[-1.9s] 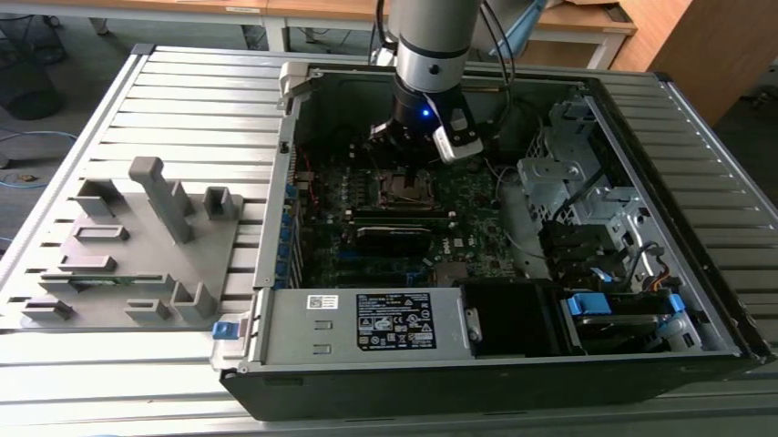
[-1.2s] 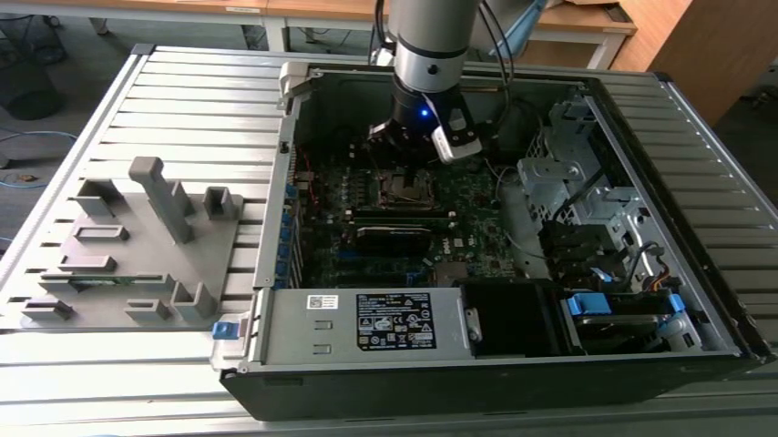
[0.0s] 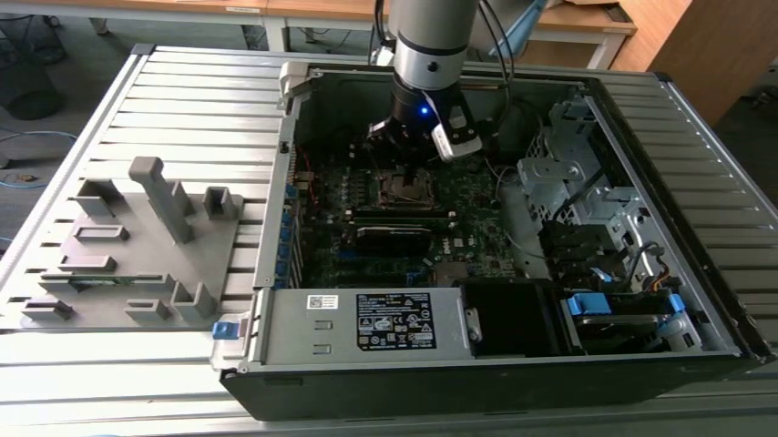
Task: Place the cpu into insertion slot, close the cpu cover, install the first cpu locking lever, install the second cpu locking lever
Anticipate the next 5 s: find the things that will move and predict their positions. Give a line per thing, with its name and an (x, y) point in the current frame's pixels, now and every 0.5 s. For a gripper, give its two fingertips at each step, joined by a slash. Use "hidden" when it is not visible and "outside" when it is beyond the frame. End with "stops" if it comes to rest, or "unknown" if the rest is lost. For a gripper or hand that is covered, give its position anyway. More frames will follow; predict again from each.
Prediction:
gripper: (412, 181)/(412, 181) (412, 181)/(412, 181) (412, 181)/(411, 181) (409, 181)/(409, 181) (408, 181)/(408, 181) (408, 181)/(407, 181) (407, 181)/(407, 181) (404, 181)/(403, 181) (397, 182)/(396, 182) stops

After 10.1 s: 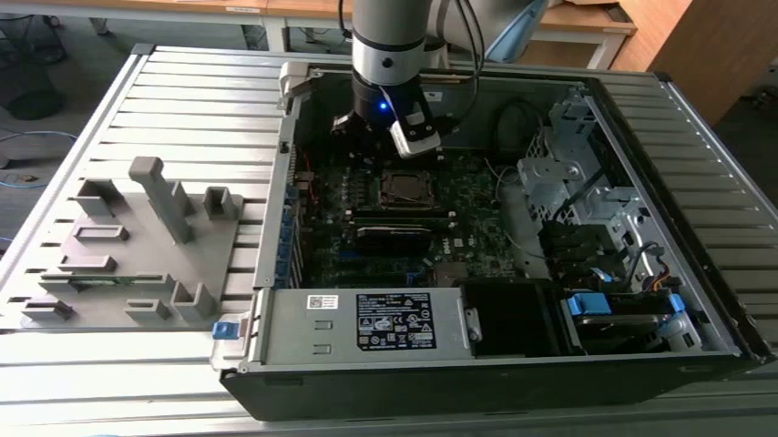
gripper: (382, 175)/(382, 175) (382, 175)/(382, 175) (382, 175)/(382, 175) (382, 173)/(382, 173) (382, 171)/(382, 171) (382, 170)/(382, 170) (380, 170)/(379, 170) (375, 170)/(375, 170) (375, 165)/(375, 165) stops

